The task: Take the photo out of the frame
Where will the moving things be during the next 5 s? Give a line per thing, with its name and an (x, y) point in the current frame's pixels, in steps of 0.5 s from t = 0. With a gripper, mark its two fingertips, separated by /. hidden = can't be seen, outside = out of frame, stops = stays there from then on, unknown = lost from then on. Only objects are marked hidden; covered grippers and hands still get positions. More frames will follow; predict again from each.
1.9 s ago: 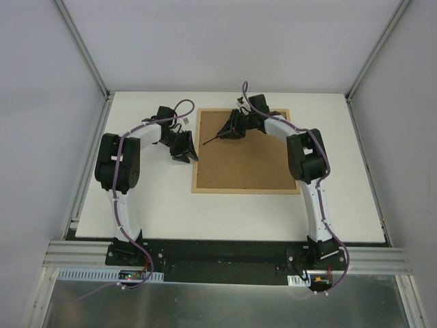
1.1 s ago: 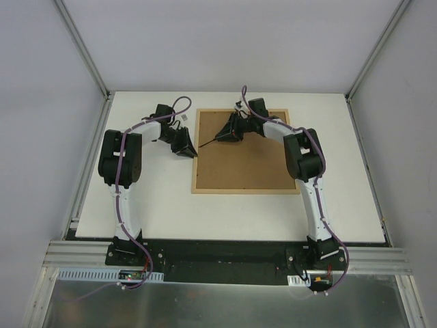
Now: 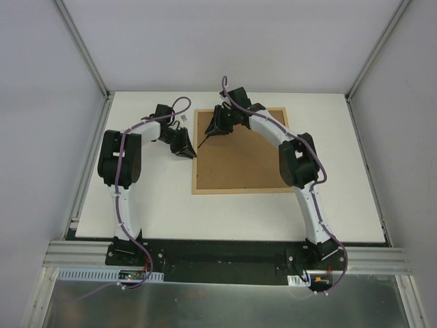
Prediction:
wooden picture frame: (243, 150) (242, 150) (243, 150) (243, 150) (243, 150) (243, 150) (243, 150) (243, 150) (246, 152) (251, 158) (254, 161)
black screwdriver: (208, 135) (206, 140) (230, 114) (229, 115) (228, 117) (227, 120) (227, 120) (226, 120) (225, 121) stops
robot's left gripper: (195, 156)/(197, 155) (193, 158)/(196, 157) (195, 132)/(200, 130) (194, 135)/(198, 134) (194, 135)/(199, 134) (193, 135)/(197, 134) (192, 135)/(196, 134) (190, 138)/(195, 137) (197, 139)/(198, 139) (206, 146)/(207, 146) (206, 146)/(207, 146)
robot's right gripper: (206, 134)/(209, 135) (204, 139)/(207, 140) (230, 113)/(232, 115) (223, 118)/(225, 120) (227, 116)/(229, 119) (227, 118)/(228, 120) (226, 118)/(228, 120) (226, 118)/(227, 121) (225, 118)/(227, 121) (226, 123)/(228, 125) (226, 122)/(228, 124)

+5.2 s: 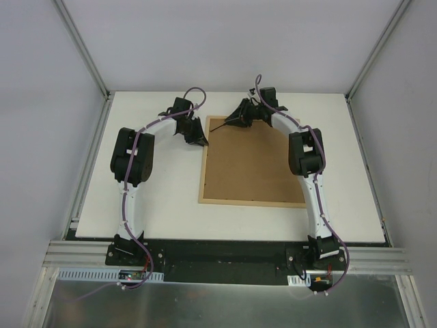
black screwdriver: (226, 124) (227, 123) (226, 123) (222, 124) (216, 125) (215, 130) (236, 137) (249, 141) stops
robot's left gripper: (206, 146)/(207, 146) (207, 147)/(208, 146) (207, 147)/(208, 147) (205, 149)/(207, 149) (203, 151)/(205, 151) (199, 154)/(200, 153) (193, 126)/(200, 125) (194, 138)/(201, 137) (193, 138)/(199, 137) (195, 137)/(196, 137) (190, 134)/(203, 131)
robot's right gripper: (227, 121)/(228, 123) (228, 121)/(229, 123) (225, 121)/(227, 124) (220, 123)/(222, 125) (214, 123)/(216, 125) (205, 128)/(209, 129) (244, 131)/(247, 131) (248, 140)/(251, 140) stops

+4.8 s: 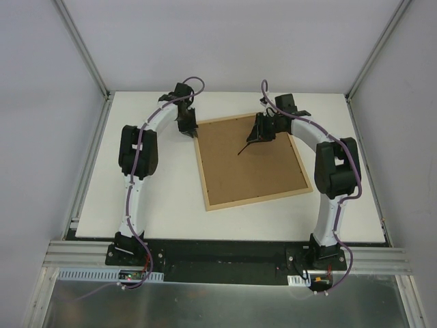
robot's left gripper: (194, 136)/(196, 136) (188, 142)/(203, 139) (198, 163)/(212, 162) (197, 160)/(206, 159) (198, 160)/(202, 160) (198, 158)/(202, 158) (198, 154)/(202, 153) (201, 151)/(209, 150) (194, 152)/(202, 153) (198, 156)/(202, 156) (198, 155)/(200, 155)

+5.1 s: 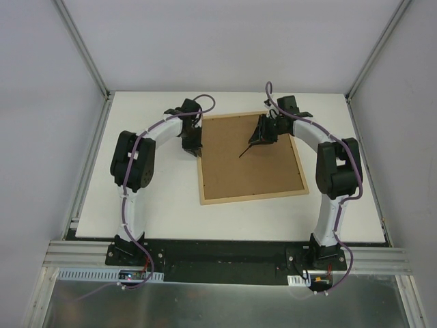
wooden picture frame: (249, 156) (249, 155) (249, 154) (249, 154) (249, 154) (251, 154) (251, 154) (251, 154) (249, 156) (240, 168) (237, 174)
black screwdriver: (251, 145) (252, 143) (254, 141) (255, 143) (255, 145) (256, 145) (261, 145) (278, 136) (281, 144) stops
robot's left gripper: (198, 155)/(199, 155) (199, 147)/(200, 146) (197, 168)/(212, 170) (197, 178)/(206, 180) (198, 179)/(203, 180) (200, 179)/(201, 179) (188, 155)/(200, 154) (193, 113)/(208, 124) (189, 118)/(202, 133) (170, 147)/(185, 162) (188, 119)/(201, 133)
robot's right gripper: (250, 143)/(253, 144) (249, 137)/(252, 138) (252, 138)/(255, 139) (253, 141)/(256, 142) (253, 142)/(257, 143) (253, 142)/(256, 143) (258, 141)/(261, 142) (276, 131)/(279, 131) (278, 140)/(281, 140) stops

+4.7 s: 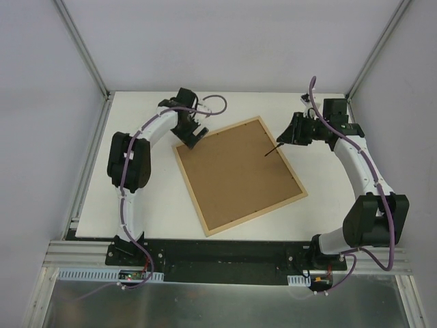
wooden picture frame: (237, 174) (237, 174) (237, 175) (239, 165) (241, 154) (250, 152) stops
black screwdriver: (281, 143) (281, 146) (281, 147) (281, 146) (271, 146) (242, 160) (227, 163) (224, 165) stops
robot's left gripper: (177, 134)/(191, 149) (191, 132)/(202, 145) (195, 139)/(199, 143) (190, 143)/(191, 144) (186, 163)/(187, 162) (200, 167)/(206, 166) (196, 172)/(203, 170) (201, 173)/(205, 171) stops
robot's right gripper: (278, 140)/(281, 140) (279, 142)/(282, 142) (278, 144)/(282, 144) (278, 141)/(281, 142) (273, 141)/(276, 142) (239, 158)/(242, 160) (224, 160)/(226, 162) (222, 162)/(224, 164) (218, 162)/(220, 164) (217, 159)/(219, 161) (219, 165)/(220, 165)

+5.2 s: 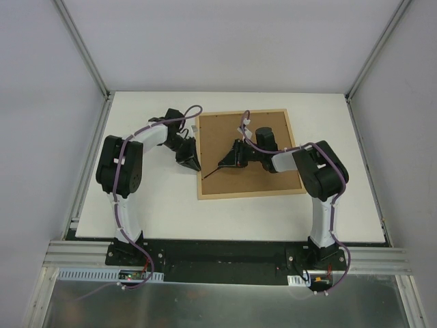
wooden picture frame: (247, 153) (247, 153) (247, 154) (246, 157) (245, 161) (244, 164) (245, 165) (249, 163) stops
black screwdriver: (221, 167) (220, 168) (219, 168) (213, 168) (207, 169) (207, 173) (207, 167) (213, 155) (213, 150) (214, 145) (216, 143)
robot's left gripper: (200, 169)/(201, 169) (197, 171)/(198, 171) (198, 174)/(200, 173) (196, 177)/(198, 176) (194, 181)/(196, 181) (192, 183)/(194, 183) (194, 182)/(195, 181) (193, 160)/(196, 159) (198, 158)/(200, 157) stops
robot's right gripper: (219, 165)/(220, 165) (218, 166)/(219, 167) (217, 166)/(219, 167) (207, 163)/(209, 164) (199, 168)/(202, 168) (201, 170)/(204, 172) (199, 169)/(203, 169) (218, 137)/(220, 138) (214, 140)/(217, 141) (209, 141)/(212, 143) (213, 139)/(215, 141)

